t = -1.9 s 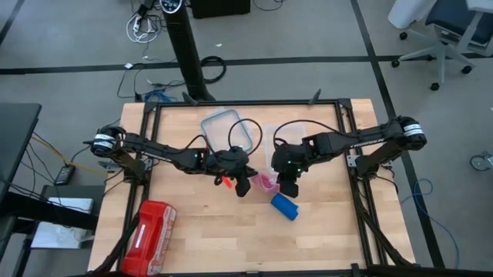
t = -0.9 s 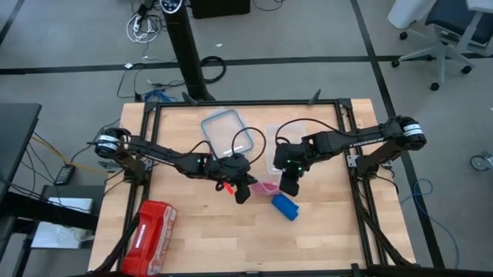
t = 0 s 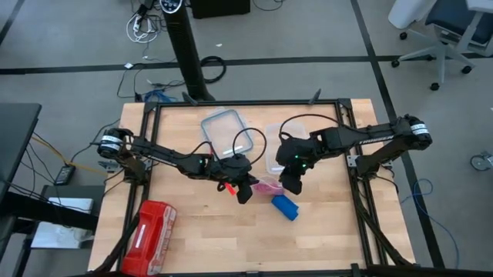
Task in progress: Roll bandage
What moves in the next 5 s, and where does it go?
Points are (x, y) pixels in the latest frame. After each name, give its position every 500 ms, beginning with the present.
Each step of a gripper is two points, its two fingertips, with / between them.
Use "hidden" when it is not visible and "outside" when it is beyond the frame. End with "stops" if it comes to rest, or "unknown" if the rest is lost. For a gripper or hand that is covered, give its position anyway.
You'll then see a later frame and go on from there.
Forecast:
robot's right gripper: (280, 181)/(281, 177) (279, 183)/(280, 177) (280, 176)/(282, 172) (281, 171)/(283, 169) (279, 168)/(282, 165) (278, 170)/(281, 167) (291, 191)/(292, 187) (291, 214)/(293, 207) stops

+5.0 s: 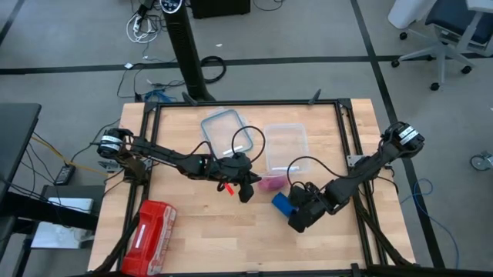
blue bandage roll: (284, 206) (284, 206) (285, 208) (286, 209) (286, 209) (290, 209) (297, 191) (285, 168) (287, 175) (287, 173) (283, 167)
robot's right gripper: (288, 214)/(293, 204) (290, 215)/(294, 203) (294, 218)/(298, 209) (296, 219)/(299, 209) (296, 216)/(297, 211) (299, 223)/(300, 218) (308, 196)/(309, 191) (296, 173)/(297, 168) (299, 179)/(299, 173) (300, 175)/(300, 169) (297, 168)/(296, 162)

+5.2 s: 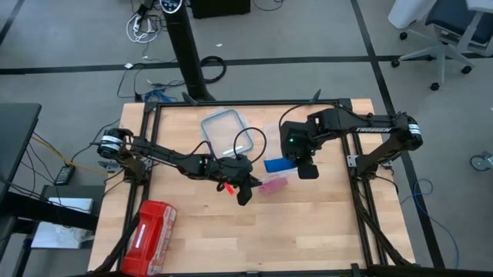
blue bandage roll: (280, 164) (281, 166) (281, 168) (281, 174) (280, 180) (280, 179) (280, 175) (279, 178) (278, 181) (277, 185) (273, 186)
clear bag with pink contents: (272, 184) (272, 184) (271, 184) (271, 184) (271, 187) (271, 189) (270, 187) (269, 189) (269, 192) (269, 195) (266, 196)
robot's right gripper: (293, 165)/(292, 160) (294, 170)/(292, 164) (296, 170)/(294, 165) (292, 170)/(291, 164) (294, 177)/(291, 172) (294, 176)/(293, 171) (292, 178)/(292, 173) (293, 178)/(293, 174) (289, 183)/(289, 179) (290, 186)/(290, 182) (287, 189)/(287, 185)

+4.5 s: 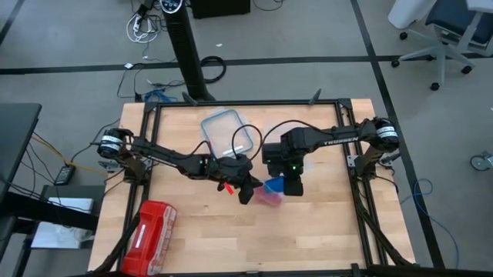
blue bandage roll: (277, 185) (273, 186) (269, 187) (269, 190) (269, 188) (273, 185) (277, 183) (278, 181) (278, 181) (279, 179) (280, 177)
robot's right gripper: (290, 186)/(290, 182) (287, 189)/(287, 185) (279, 185)/(280, 182) (277, 190)/(277, 186) (278, 193)/(278, 188) (282, 191)/(283, 185) (294, 174)/(296, 168) (294, 171)/(296, 165) (286, 183)/(287, 177) (293, 169)/(295, 163) (294, 169)/(295, 163)

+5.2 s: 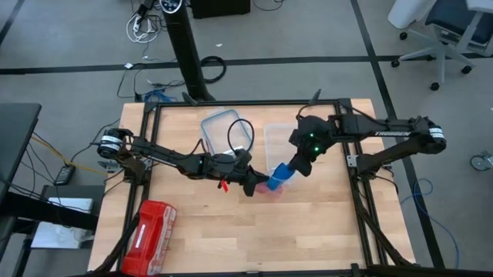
blue bandage roll: (280, 177) (282, 177) (281, 177) (282, 179) (281, 180) (280, 178) (282, 182) (286, 190) (287, 198) (283, 203) (282, 203)
clear bag with pink contents: (271, 186) (273, 187) (273, 187) (273, 189) (273, 187) (274, 183) (279, 186) (281, 197) (282, 207) (280, 211) (276, 211)
robot's left gripper: (269, 178)/(269, 178) (271, 179)/(271, 179) (272, 178)/(272, 178) (272, 174)/(272, 174) (273, 172)/(273, 172) (273, 172)/(273, 172) (271, 175)/(271, 175) (270, 185)/(270, 185) (270, 203)/(270, 203) (272, 200)/(272, 200) (274, 194)/(274, 194)
robot's right gripper: (288, 170)/(290, 165) (296, 168)/(298, 164) (293, 170)/(293, 164) (293, 183)/(292, 177) (293, 184)/(292, 179) (291, 182)/(290, 178) (292, 187)/(292, 183) (296, 192)/(297, 190) (296, 203)/(297, 200) (289, 202)/(290, 198) (289, 206)/(291, 202)

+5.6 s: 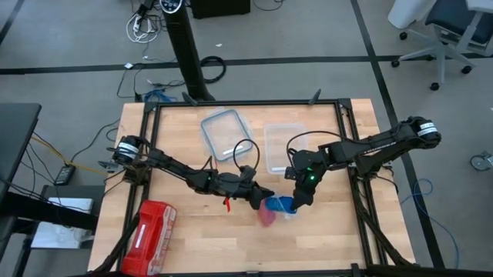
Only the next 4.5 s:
blue bandage roll: (281, 204) (279, 203) (276, 197) (281, 195) (281, 193) (286, 191) stops
clear bag with pink contents: (273, 211) (269, 207) (266, 203) (279, 204) (276, 202) (280, 198) (281, 197) (280, 197) (279, 197) (281, 200)
robot's right gripper: (292, 211)/(293, 207) (287, 209)/(289, 205) (283, 199)/(285, 195) (280, 187)/(281, 183) (281, 183)/(283, 178) (284, 178)/(285, 174) (312, 183)/(313, 178) (303, 189)/(302, 179) (293, 194)/(293, 182) (294, 192)/(293, 186)

